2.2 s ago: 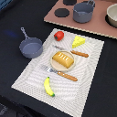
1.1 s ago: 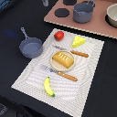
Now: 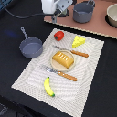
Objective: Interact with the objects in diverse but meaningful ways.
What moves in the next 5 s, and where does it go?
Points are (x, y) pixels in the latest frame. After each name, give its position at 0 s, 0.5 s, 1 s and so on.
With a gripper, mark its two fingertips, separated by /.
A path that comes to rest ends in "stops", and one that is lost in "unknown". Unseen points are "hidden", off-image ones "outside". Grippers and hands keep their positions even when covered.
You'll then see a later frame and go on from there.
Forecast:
red toy tomato: (59, 36) (59, 36) (59, 36) (59, 36) (59, 36) (59, 36) (59, 36) (58, 35) (58, 32) (55, 28) (45, 33)
gripper: (56, 19)/(64, 11) (56, 26)/(63, 18) (59, 33)/(60, 23) (62, 32)/(58, 22) (64, 32)/(55, 24) (63, 34)/(55, 26) (63, 36)/(55, 28) (62, 38)/(55, 32) (64, 34)/(58, 30) (61, 30)/(55, 26) (52, 34)/(46, 29)

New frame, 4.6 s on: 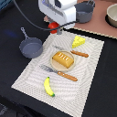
red toy tomato: (54, 28) (43, 34) (31, 47) (22, 58) hidden hidden hidden hidden hidden (30, 74) hidden
gripper: (59, 30)/(53, 26) (49, 36)/(43, 31) (35, 52)/(30, 45) (25, 63)/(23, 54) (25, 70)/(24, 62) (28, 74)/(27, 65) (29, 75)/(28, 67) (33, 78)/(30, 64) (35, 74)/(32, 60) (40, 73)/(38, 58) (39, 77)/(46, 62)

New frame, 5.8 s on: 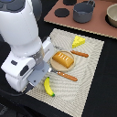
yellow toy banana: (48, 87) (48, 87) (48, 87) (48, 87) (47, 88) (44, 90) (43, 91) (47, 87) (54, 73) (58, 59) (58, 51)
gripper: (33, 83)/(45, 68) (35, 83)/(50, 70) (35, 86)/(51, 74) (37, 90)/(54, 80) (37, 92)/(54, 82) (37, 92)/(49, 85) (39, 91)/(44, 89) (43, 91)/(47, 88) (50, 73)/(54, 70) (54, 60)/(57, 57) (55, 50)/(58, 47)

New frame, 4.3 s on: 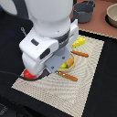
yellow toy banana: (57, 63) (60, 54) (55, 46) (49, 40) (42, 37) (40, 35) (45, 31) (50, 29) (52, 31) hidden hidden
gripper: (53, 65)/(57, 61) (55, 54)/(58, 51) (53, 45)/(55, 42) (44, 39)/(46, 36) (37, 36)/(39, 33) (36, 35)/(38, 32) (41, 31)/(42, 28) (47, 27)/(49, 24) (49, 30)/(50, 28) (50, 34)/(51, 31) (51, 35)/(51, 31)

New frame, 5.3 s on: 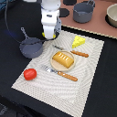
gripper: (51, 36)/(52, 27) (56, 26)/(57, 17) (65, 23)/(65, 14) (70, 25)/(68, 16) (71, 29)/(68, 19) (78, 34)/(75, 24) (81, 39)/(77, 28) (82, 39)/(71, 31) (82, 42)/(71, 34) (81, 43)/(71, 35) (80, 44)/(70, 36)

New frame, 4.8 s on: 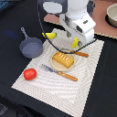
yellow cheese wedge: (78, 42) (78, 42) (78, 42) (78, 42) (78, 41) (77, 41) (76, 41) (75, 41) (66, 52) (55, 64) (46, 74)
gripper: (80, 43)/(70, 35) (79, 44)/(69, 37) (80, 44)/(70, 37) (81, 44)/(71, 36) (81, 43)/(74, 38) (80, 42)/(76, 38) (82, 36)/(76, 32) (79, 39)/(73, 35) (70, 53)/(65, 48) (56, 68)/(52, 61) (50, 78)/(47, 71)

